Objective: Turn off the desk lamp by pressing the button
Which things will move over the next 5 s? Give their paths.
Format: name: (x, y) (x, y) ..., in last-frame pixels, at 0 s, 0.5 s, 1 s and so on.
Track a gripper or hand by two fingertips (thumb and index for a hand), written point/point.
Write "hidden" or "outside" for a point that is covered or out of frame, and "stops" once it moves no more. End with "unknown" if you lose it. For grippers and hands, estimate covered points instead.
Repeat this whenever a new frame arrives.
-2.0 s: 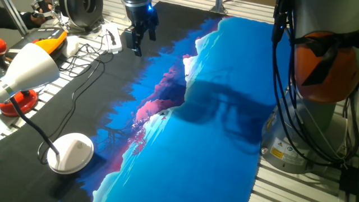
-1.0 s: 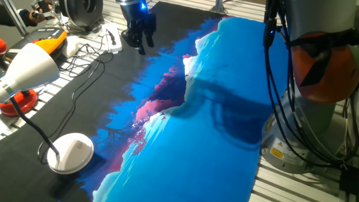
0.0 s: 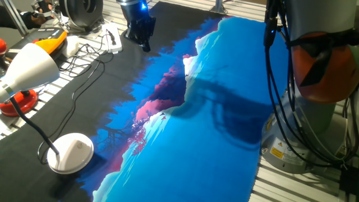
operator's hand: (44, 14)/(50, 8) (44, 14)/(50, 8) (44, 13)/(50, 7) (41, 10)/(48, 5) (34, 5)/(38, 2) outside outside outside outside (22, 3)/(26, 1) outside
gripper: (147, 51)/(147, 51) (147, 51)/(147, 51) (147, 51)/(147, 51) (147, 51)/(147, 51) (146, 51)/(146, 51) (146, 51)/(146, 51) (145, 52)/(145, 52) (128, 63)/(128, 63) (119, 79)/(119, 79) (111, 88)/(111, 88) (111, 88)/(111, 88)

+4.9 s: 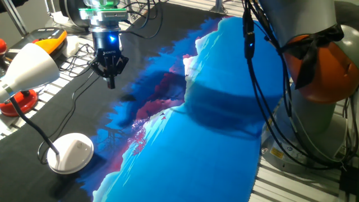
gripper: (111, 88)/(111, 88) (110, 91)/(110, 91) (104, 104)/(104, 104) (93, 116)/(93, 116) (92, 120)/(92, 120) (92, 120)/(92, 120) (91, 122)/(91, 122) (87, 130)/(87, 130) (83, 136)/(83, 136) (81, 143)/(81, 143) (81, 143)/(81, 143)

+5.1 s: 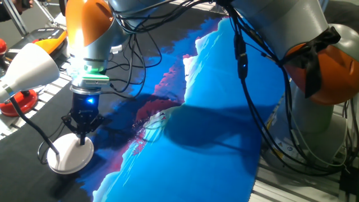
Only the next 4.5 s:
gripper: (80, 143)/(80, 143) (79, 145)/(79, 145) (81, 145)/(81, 145) (82, 143)/(82, 143) (91, 124)/(91, 124) (104, 111)/(104, 111) (114, 101)/(114, 101) (113, 102)/(113, 102) (114, 102)/(114, 102) (129, 94)/(129, 94)

